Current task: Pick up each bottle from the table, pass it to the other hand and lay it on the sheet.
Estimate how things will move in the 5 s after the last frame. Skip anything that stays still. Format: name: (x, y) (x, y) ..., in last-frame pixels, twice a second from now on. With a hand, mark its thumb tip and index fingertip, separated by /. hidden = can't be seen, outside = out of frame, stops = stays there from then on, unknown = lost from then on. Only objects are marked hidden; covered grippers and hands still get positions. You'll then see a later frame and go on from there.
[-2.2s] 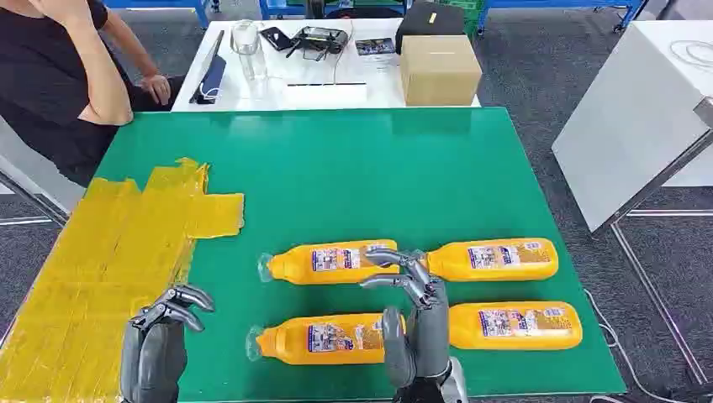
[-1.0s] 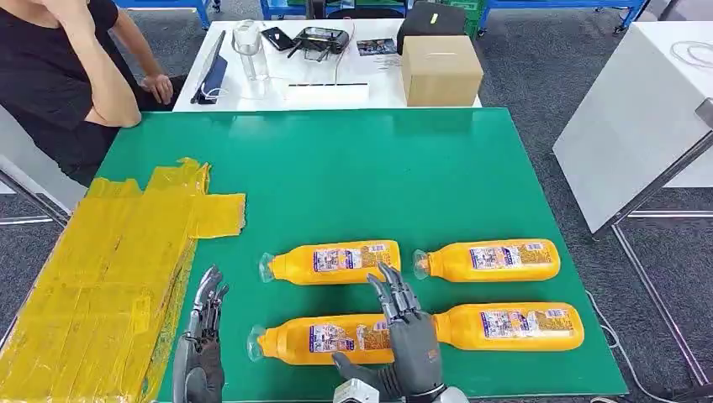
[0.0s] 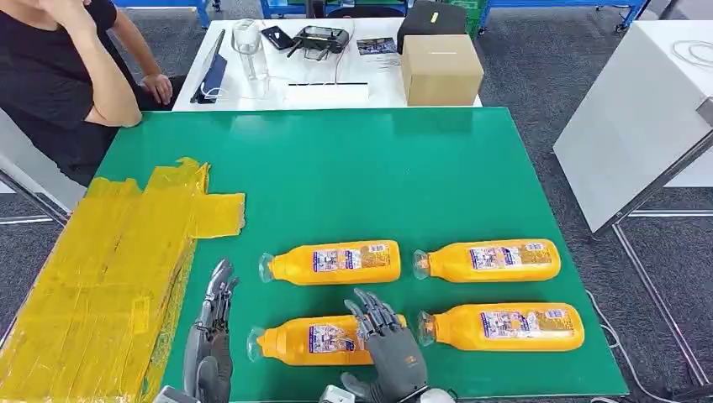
orange detergent bottle: (332, 340) (332, 340) (334, 332) (361, 312) (376, 301) (343, 299) (295, 284) (297, 270) (290, 267) (267, 263) (245, 260)
orange detergent bottle: (506, 326) (506, 326) (506, 326) (529, 322) (543, 319) stops
left robot hand: (209, 360)/(226, 260) (209, 358)/(231, 258) (211, 352)/(234, 255) (220, 350)/(246, 253) (228, 348)/(254, 252) (222, 352)/(239, 255) (194, 357)/(205, 257) (158, 352)/(183, 257) (156, 351)/(178, 263) (183, 356)/(191, 272) (210, 361)/(204, 281)
right robot hand: (344, 377)/(346, 302) (355, 387)/(352, 313) (390, 372)/(364, 306) (414, 340)/(391, 287) (426, 322)/(407, 277) (394, 331)/(381, 275) (352, 336)/(345, 261) (351, 326)/(349, 248) (347, 327)/(347, 251) (336, 332)/(332, 257) (324, 337)/(317, 263)

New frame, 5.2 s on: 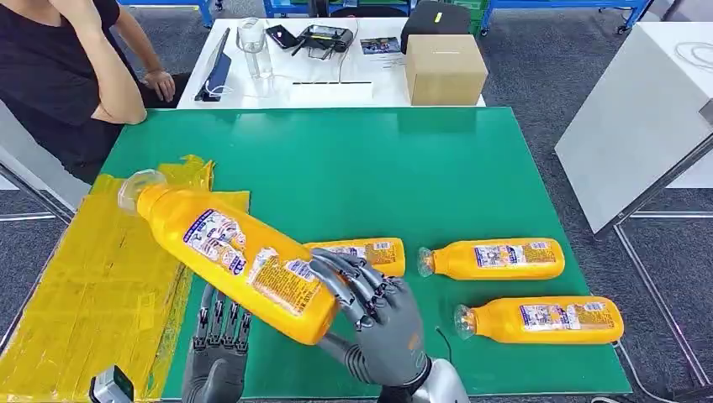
orange detergent bottle: (236, 258) (228, 279) (219, 299) (199, 325) (187, 332) (223, 314) (225, 316) (223, 314) (196, 307) (140, 287) (106, 321)
left robot hand: (221, 363)/(209, 285) (216, 360)/(206, 284) (211, 358)/(203, 283) (205, 355)/(204, 279) (200, 352)/(203, 276) (213, 347)/(209, 271) (218, 342)/(216, 273) (223, 341)/(215, 276) (214, 336)/(171, 286) (169, 312)/(107, 260) (125, 338)/(115, 279)
right robot hand: (320, 338)/(311, 265) (308, 348)/(290, 280) (296, 357)/(269, 295) (291, 369)/(258, 312) (287, 376)/(261, 326) (290, 390)/(267, 343) (294, 394)/(276, 345) (293, 391)/(272, 335) (306, 380)/(304, 303) (373, 341)/(405, 256) (390, 311)/(426, 228)

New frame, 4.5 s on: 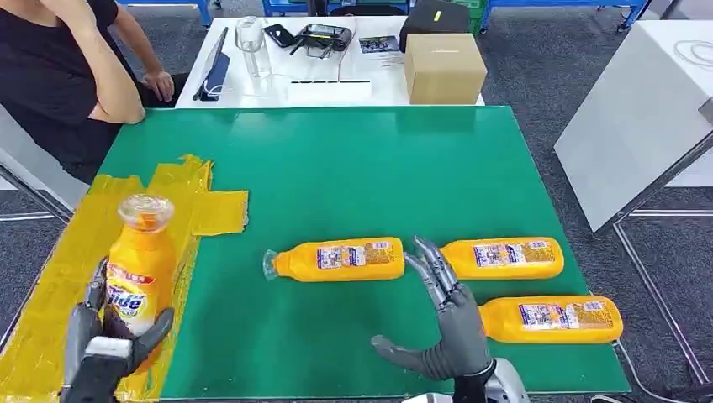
orange detergent bottle: (140, 287) (106, 321) (115, 335) (145, 332) (175, 330) (178, 304) (175, 299) (175, 299) (159, 292) (171, 232) (200, 137)
left robot hand: (169, 312)/(107, 260) (125, 338)/(115, 279) (143, 352)/(143, 296) (160, 353)/(175, 302) (178, 354)/(207, 308) (176, 335)/(188, 276) (167, 332)/(152, 268) (115, 259)/(107, 194) (158, 236)/(168, 175) (173, 230)/(191, 171) (171, 234)/(188, 176)
right robot hand: (373, 341)/(405, 256) (390, 311)/(426, 228) (385, 295)/(416, 212) (383, 299)/(411, 217) (381, 303)/(405, 222) (380, 313)/(402, 232) (378, 314)/(399, 233) (377, 305)/(387, 228) (356, 264)/(356, 209) (348, 253)/(341, 205) (348, 262)/(338, 211)
human hand on the left: outside outside (69, 11)/(49, 1) (78, 12)/(57, 1) (87, 13)/(65, 0) (76, 7)/(67, 1) outside (92, 53)/(105, 69) (109, 193)/(105, 226) (144, 211)/(138, 243) (191, 146)/(194, 165)

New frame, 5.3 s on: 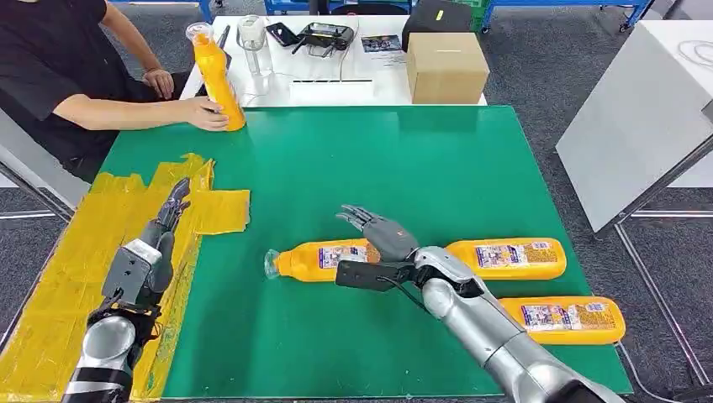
orange detergent bottle: (338, 260) (338, 260) (346, 269) (349, 261) (347, 256) (345, 261) (311, 250) (294, 227) (277, 212) (245, 203) (195, 220)
left robot hand: (169, 236)/(186, 179) (167, 230)/(187, 172) (171, 215)/(193, 160) (172, 214)/(195, 160) (170, 218)/(192, 162) (169, 218)/(192, 163) (157, 233)/(182, 177) (145, 244)/(172, 186) (146, 250)/(173, 186) (154, 258)/(177, 186) (207, 278)/(169, 197)
right robot hand: (348, 267)/(336, 215) (361, 285)/(340, 234) (372, 287)/(348, 246) (373, 281)/(352, 238) (364, 280)/(352, 235) (362, 286)/(351, 241) (340, 287)/(326, 232) (325, 276)/(319, 212) (305, 269)/(308, 198) (272, 267)/(278, 189) (236, 288)/(235, 207)

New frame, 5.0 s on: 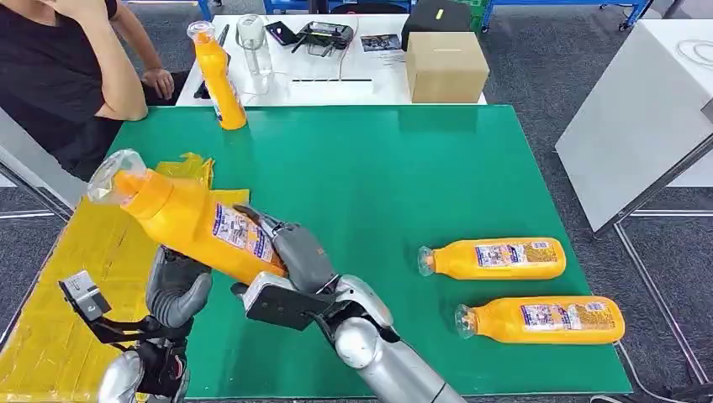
orange detergent bottle: (195, 220) (198, 251) (204, 271) (212, 275) (211, 275) (186, 273) (153, 272) (181, 295) (195, 286) stops
left robot hand: (207, 278)/(169, 197) (209, 279)/(176, 196) (214, 281)/(183, 205) (222, 285)/(189, 228) (226, 287)/(190, 231) (220, 280)/(176, 232) (201, 285)/(202, 235) (218, 319)/(238, 269) (232, 326)/(242, 269) (204, 309)/(204, 240) (147, 278)/(144, 197)
right robot hand: (236, 288)/(235, 207) (235, 309)/(232, 235) (236, 323)/(231, 253) (239, 325)/(234, 256) (247, 319)/(246, 247) (270, 288)/(279, 204) (305, 271)/(297, 191) (308, 266)/(296, 186) (308, 266)/(295, 186) (312, 273)/(301, 193) (318, 285)/(312, 204)

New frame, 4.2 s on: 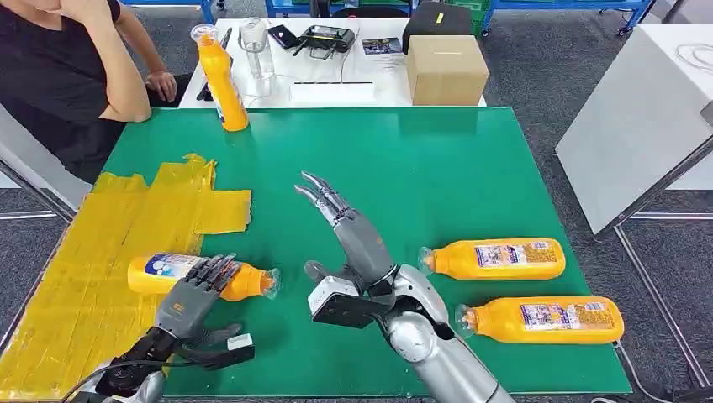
orange detergent bottle: (199, 277) (200, 282) (200, 287) (195, 269) (174, 162) (167, 94) (179, 84) stops
left robot hand: (238, 327)/(239, 265) (181, 296)/(180, 223) (124, 266)/(120, 180) (99, 256)/(106, 170) (102, 281)/(117, 199) (104, 295)/(125, 217) (106, 295)/(129, 215) (110, 285)/(137, 208) (115, 272)/(144, 199) (117, 266)/(148, 194) (115, 263)/(148, 188)
right robot hand: (309, 266)/(295, 187) (315, 278)/(306, 198) (321, 289)/(316, 208) (344, 314)/(351, 227) (408, 363)/(423, 278) (473, 391)/(492, 307) (539, 388)/(556, 304) (558, 376)/(571, 303) (565, 361)/(573, 301) (570, 353)/(574, 292) (577, 350)/(572, 289)
human hand on the left: outside outside outside (172, 246)/(150, 275) (170, 174)/(170, 194) (149, 100)/(156, 112) (99, 20)/(93, 28) outside outside outside outside

